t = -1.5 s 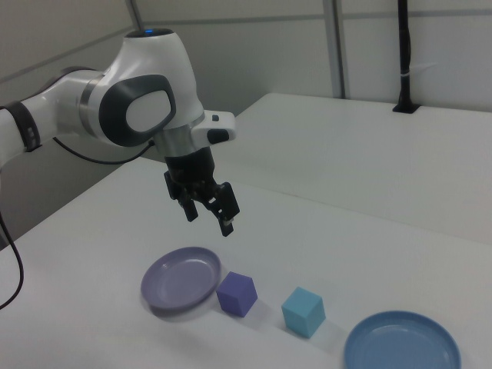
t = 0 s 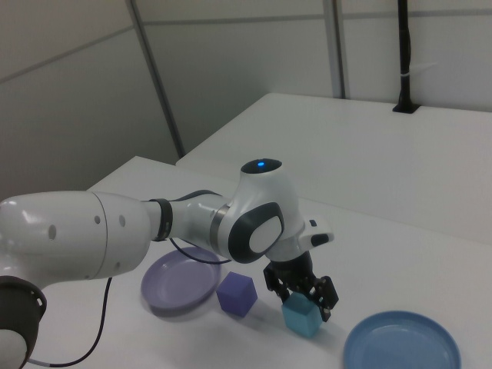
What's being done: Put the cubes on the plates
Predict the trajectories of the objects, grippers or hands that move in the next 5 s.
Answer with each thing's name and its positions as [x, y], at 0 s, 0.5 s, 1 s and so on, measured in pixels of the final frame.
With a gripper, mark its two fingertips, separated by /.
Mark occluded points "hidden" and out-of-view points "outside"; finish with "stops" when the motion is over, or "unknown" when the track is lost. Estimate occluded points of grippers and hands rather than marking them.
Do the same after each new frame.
light blue cube: [304, 312] [315, 304] [336, 308] [370, 329] [403, 349] [415, 357] stops
purple cube: [237, 294] [237, 294] [237, 294] [237, 294] [237, 294] [239, 294] [241, 294] [244, 294] [244, 293] [237, 287] [220, 275]
gripper: [326, 318]/[290, 307] [321, 321]/[295, 313] [374, 324]/[349, 313] outside/[403, 358] [430, 358]/[385, 333] [312, 284]/[274, 263] [248, 285]/[216, 272] [262, 300]/[232, 288] [258, 288]/[227, 277] [258, 299]/[228, 288] [251, 293]/[231, 286]

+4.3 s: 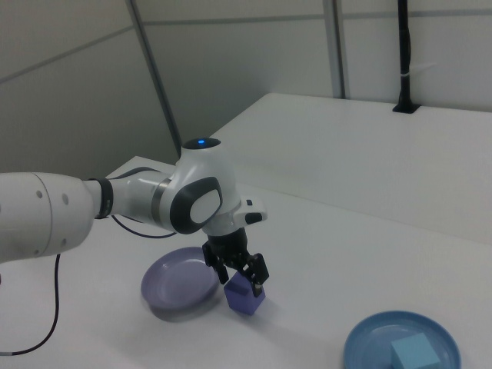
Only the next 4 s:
purple cube: [244, 293] [228, 280] [211, 268] [181, 263] [182, 269] [182, 276] stops
gripper: [257, 294]/[227, 283] [255, 300]/[234, 292] [217, 272]/[198, 267] [187, 267]/[168, 263] [190, 267]/[164, 262] [189, 229]/[160, 223] [228, 222]/[197, 210] [235, 236]/[204, 219] [235, 236]/[203, 220]

